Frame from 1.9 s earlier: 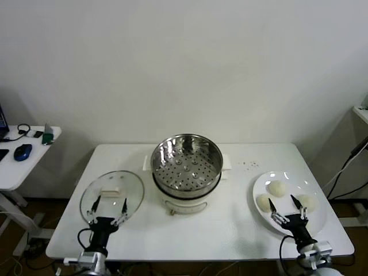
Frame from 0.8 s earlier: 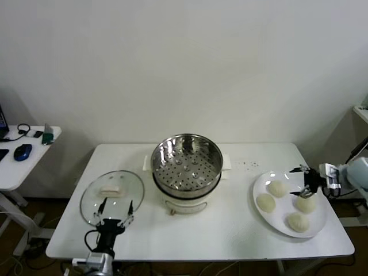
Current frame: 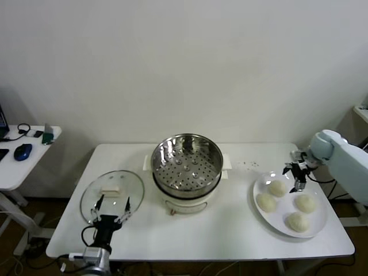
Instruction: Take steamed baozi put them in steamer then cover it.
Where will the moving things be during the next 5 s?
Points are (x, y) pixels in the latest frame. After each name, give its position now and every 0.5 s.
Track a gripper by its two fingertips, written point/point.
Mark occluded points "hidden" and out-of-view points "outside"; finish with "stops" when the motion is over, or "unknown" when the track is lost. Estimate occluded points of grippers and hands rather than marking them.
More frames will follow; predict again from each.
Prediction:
white baozi: (277, 189) (277, 189) (276, 188) (270, 178) (243, 145) (214, 131) (190, 143) (189, 148) (188, 152) (187, 155) (187, 155)
robot's left gripper: (103, 195)/(128, 197) (102, 196)/(127, 198) (103, 193)/(128, 195) (101, 195)/(126, 197) (101, 197)/(126, 200) (103, 198)/(128, 200) (99, 198)/(125, 200) (95, 197)/(121, 199) (92, 197)/(118, 199) (94, 197)/(120, 199) (96, 193)/(122, 195)
robot's right gripper: (282, 175)/(288, 194) (276, 179)/(284, 197) (275, 182)/(281, 196) (271, 170)/(278, 183) (243, 129)/(254, 141) (198, 126)/(213, 134) (181, 145)/(196, 148) (180, 153)/(196, 156) (180, 150)/(199, 153) (202, 130)/(221, 141) (257, 147)/(267, 166)

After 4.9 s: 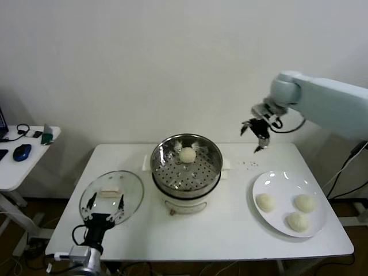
white baozi: (265, 202) (265, 202) (265, 202) (265, 202) (266, 186) (230, 154) (196, 134) (173, 158) (170, 168) stops
robot's right gripper: (248, 139)/(260, 157) (269, 178)/(275, 198) (265, 192)/(271, 211) (264, 196)/(268, 212) (264, 176)/(267, 191) (238, 129)/(240, 143) (191, 131)/(192, 145) (173, 155)/(175, 169) (170, 162)/(172, 178) (176, 156)/(179, 174) (221, 144)/(229, 163)

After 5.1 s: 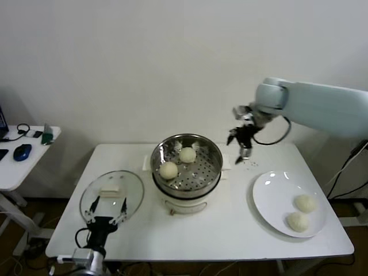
white baozi: (298, 222) (298, 222) (298, 222) (298, 222) (297, 221) (288, 208) (266, 176) (232, 157) (200, 167) (193, 177) (191, 181)
robot's right gripper: (234, 147)/(242, 167) (282, 186)/(291, 208) (299, 209)/(309, 231) (298, 210)/(308, 232) (294, 213)/(303, 232) (290, 209)/(298, 226) (265, 168)/(279, 181) (222, 149)/(240, 156) (191, 166)/(209, 167) (184, 181)/(202, 179) (181, 178)/(203, 177)

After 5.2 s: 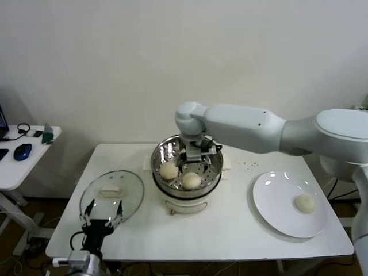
white baozi: (305, 204) (305, 204) (305, 204) (305, 204) (305, 203) (304, 202) (292, 191) (262, 166) (232, 140) (210, 147) (206, 159)
robot's left gripper: (93, 200)/(120, 200) (92, 199)/(119, 200) (92, 198)/(119, 199) (92, 200)/(119, 201) (92, 200)/(118, 200) (93, 199)/(119, 200) (94, 199)/(120, 200) (101, 197)/(127, 198) (107, 195)/(133, 198) (108, 193)/(134, 196) (109, 190)/(135, 193)
robot's right gripper: (185, 171)/(207, 171) (219, 140)/(237, 154) (273, 159)/(282, 179) (300, 186)/(308, 206) (305, 192)/(312, 212) (302, 194)/(309, 212) (300, 192)/(305, 208) (276, 154)/(279, 169) (233, 128)/(235, 143) (209, 144)/(211, 158) (207, 155)/(209, 170)

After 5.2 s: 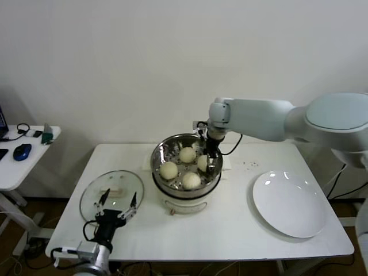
glass lid with white handle: (112, 198) (112, 198) (112, 198) (112, 198) (112, 198) (112, 198) (112, 198) (112, 198) (112, 198) (109, 198) (97, 191)
robot's left gripper: (109, 189)/(135, 192) (108, 189)/(133, 192) (105, 188)/(131, 192) (106, 187)/(131, 194) (107, 185)/(122, 201) (107, 184)/(112, 200) (108, 180)/(111, 195) (108, 174)/(111, 188) (109, 174)/(112, 183) (109, 179)/(110, 181) (96, 171)/(97, 173)
robot's right gripper: (206, 157)/(208, 172) (206, 152)/(209, 170) (212, 129)/(212, 149) (235, 107)/(222, 124) (276, 119)/(256, 128) (306, 153)/(283, 156) (315, 170)/(291, 172) (314, 174)/(291, 177) (310, 177)/(287, 179) (309, 173)/(286, 177) (308, 170)/(285, 173)

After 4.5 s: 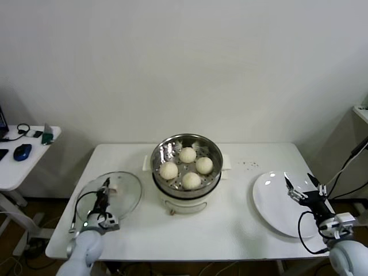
glass lid with white handle: (109, 198) (97, 191) (116, 177) (135, 162) (163, 154) (184, 158) (187, 162) stops
robot's left gripper: (109, 179)/(110, 181) (96, 171)/(97, 173) (81, 154)/(82, 155) (114, 132)/(115, 133) (163, 131)/(163, 133) (186, 135)/(186, 137) (189, 139)/(189, 140) (186, 139)/(186, 141) (185, 140)/(185, 142) (181, 135)/(182, 147) (173, 136)/(177, 154)
robot's right gripper: (309, 173)/(286, 177) (308, 170)/(285, 173) (305, 167)/(283, 171) (297, 163)/(275, 168) (303, 166)/(281, 171) (310, 171)/(288, 175) (312, 172)/(289, 176) (310, 173)/(287, 177) (308, 172)/(286, 176) stops

